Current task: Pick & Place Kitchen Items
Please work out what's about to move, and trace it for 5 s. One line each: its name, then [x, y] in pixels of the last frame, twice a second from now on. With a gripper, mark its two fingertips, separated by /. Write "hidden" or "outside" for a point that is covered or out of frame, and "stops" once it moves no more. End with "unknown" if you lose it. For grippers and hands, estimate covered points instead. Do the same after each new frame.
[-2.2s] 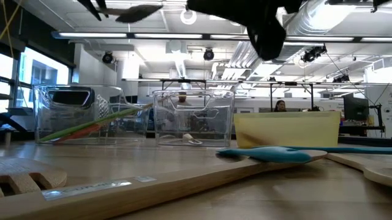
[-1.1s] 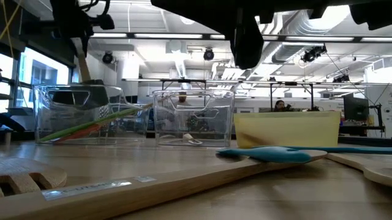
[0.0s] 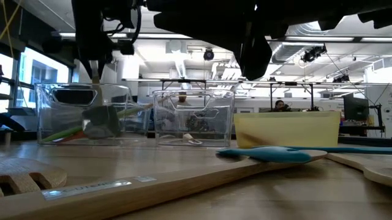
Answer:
gray spatula with wooden handle: [99, 110] [100, 116] [100, 123] stops
robot's left gripper: [99, 78]/[94, 78] [98, 88]/[91, 88] [99, 87]/[92, 87] [106, 80]/[98, 80] [127, 53]/[120, 55] [70, 45]/[61, 40] [79, 54]/[70, 47] [122, 19]/[118, 5] outside outside outside
robot's right gripper: [151, 2]/[157, 16] [152, 3]/[157, 17] [153, 7]/[158, 20] [158, 32]/[163, 42] [154, 21]/[158, 30] outside outside/[254, 14] [350, 22]/[311, 42] outside outside outside

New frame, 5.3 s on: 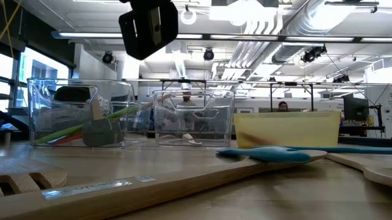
wooden pasta server: [371, 167] [371, 167] [369, 168] [362, 172] [359, 174] [357, 175] [356, 175] stops
teal silicone spoon: [267, 155] [267, 155] [267, 155] [267, 155] [267, 155] [267, 155] [267, 155] [267, 155] hidden [273, 154] [276, 154]
robot's left gripper: outside outside outside outside outside outside [263, 109]/[280, 79] [249, 133]/[267, 110] [267, 191]/[291, 180] [278, 177]/[294, 170] [295, 166]/[296, 166]
robot's right gripper: outside outside outside outside outside/[376, 194] outside/[358, 188] outside/[357, 188] outside/[351, 186] outside/[345, 186] outside/[346, 186] outside/[342, 185]

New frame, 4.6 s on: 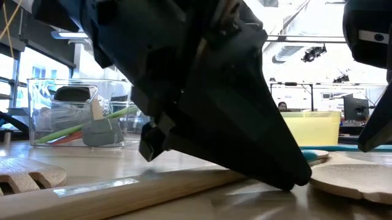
wooden pasta server: [355, 175] [354, 175] [353, 169] [352, 162] [358, 157] [363, 154] [358, 143] [362, 108] [365, 66] [355, 36] [341, 30]
teal silicone spatula: [332, 149] [332, 147] [332, 144] [333, 145] [335, 146] [337, 146] [337, 143] [339, 135] [341, 122] [340, 108] [333, 93]
teal silicone spoon: [273, 154] [277, 153] [276, 153] [281, 152] [284, 152] [282, 152] [278, 147] [270, 146] [265, 155] stops
long wooden spoon with label: [166, 186] [168, 186] [169, 186] [172, 187] stops
robot's left gripper: [286, 171]/[297, 166] [296, 166]/[296, 166] [299, 164]/[300, 164] [297, 162]/[298, 161] [303, 162]/[304, 162] [303, 164]/[303, 164] [308, 139]/[309, 139] [326, 23]/[326, 22] outside outside outside
robot's right gripper: outside/[346, 186] outside/[338, 183] outside/[323, 183] outside/[359, 216] outside [380, 168]/[380, 168] [358, 135]/[358, 135] [371, 124]/[370, 124] [391, 40]/[390, 40] outside outside

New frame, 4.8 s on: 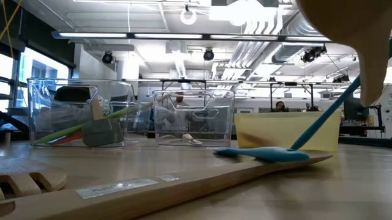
wooden pasta server: [359, 31] [314, 29] [290, 38] [300, 29] [336, 9] [312, 6] [295, 6] [284, 7] [296, 22] [303, 47] [303, 89]
teal silicone spatula: [339, 101] [325, 79] [278, 126] [306, 152] [314, 157] stops
robot's right gripper: outside outside outside outside outside outside outside outside outside [265, 67]/[265, 66] [266, 112]/[266, 112]

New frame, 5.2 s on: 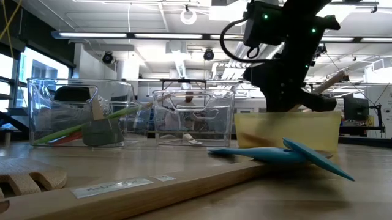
wooden pasta server: [303, 105] [299, 109] [295, 114] [295, 114] [295, 115] [294, 119] [291, 127] [287, 136] stops
robot's right gripper: [269, 125]/[269, 125] [265, 133]/[264, 133] [266, 136]/[265, 136] [267, 137]/[266, 136] [272, 140]/[261, 133] [273, 133]/[260, 125] [279, 128]/[266, 120] [259, 95]/[249, 85] outside/[295, 14] [384, 47]/[324, 50] [350, 123]/[300, 112]

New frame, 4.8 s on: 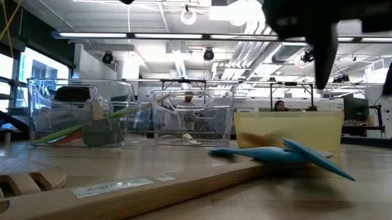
teal silicone spatula: [315, 158] [315, 158] [315, 158] [315, 158] [308, 159] [290, 159] [279, 159] [294, 124] [315, 90] [345, 57] [375, 24]
teal silicone spoon: [263, 155] [263, 155] [263, 155] [263, 155] [258, 153] [245, 147] [238, 144] [240, 122] [242, 114] [243, 130] [245, 146]
long wooden spoon with label: [172, 186] [172, 186] [172, 186] [172, 186] [168, 184] [159, 177] [153, 173] [156, 176] stops
robot's right gripper: [379, 97]/[319, 91] [315, 123]/[276, 115] [309, 130]/[277, 124] [307, 130]/[276, 125] [308, 162]/[277, 154] [302, 171]/[283, 166] [296, 170]/[293, 170] [307, 138]/[304, 137] [323, 91]/[320, 91] [340, 6]/[336, 6] outside

